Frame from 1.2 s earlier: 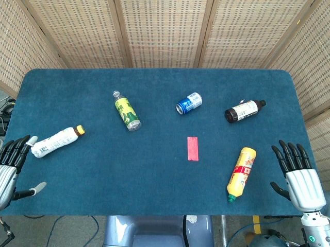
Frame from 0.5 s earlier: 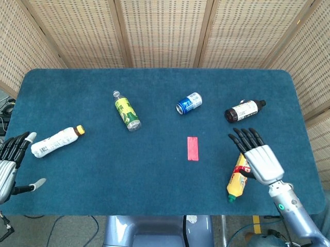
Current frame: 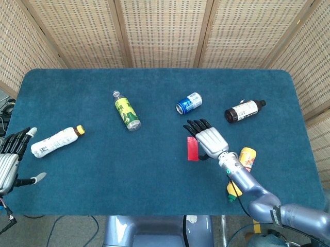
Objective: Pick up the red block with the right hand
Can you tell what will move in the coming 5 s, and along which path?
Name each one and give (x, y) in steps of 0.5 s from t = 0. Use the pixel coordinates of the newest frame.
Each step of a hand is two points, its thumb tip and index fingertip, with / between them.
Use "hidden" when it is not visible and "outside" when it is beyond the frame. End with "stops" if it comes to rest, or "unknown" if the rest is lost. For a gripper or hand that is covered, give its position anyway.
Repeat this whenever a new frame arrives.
right robot hand: (199, 157)/(184, 126) (195, 160)/(182, 135) (193, 161)/(183, 144) (192, 161)/(184, 145) (193, 159)/(185, 143) (193, 153)/(186, 138) (192, 159)/(188, 149) (194, 158)/(191, 150) (194, 158)/(192, 151) (195, 157)/(193, 153) (195, 152)/(193, 150)

